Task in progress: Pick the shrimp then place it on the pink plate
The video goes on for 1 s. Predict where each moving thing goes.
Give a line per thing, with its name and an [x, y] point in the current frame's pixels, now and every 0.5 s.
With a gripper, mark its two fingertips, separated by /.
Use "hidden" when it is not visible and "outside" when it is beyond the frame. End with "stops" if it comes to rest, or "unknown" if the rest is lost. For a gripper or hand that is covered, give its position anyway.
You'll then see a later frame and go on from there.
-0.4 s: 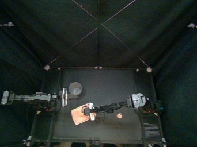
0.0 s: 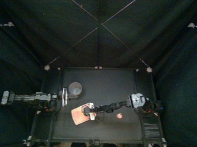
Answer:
right gripper: [85, 115]/[84, 111] [86, 115]/[85, 110] [90, 111]/[91, 106]

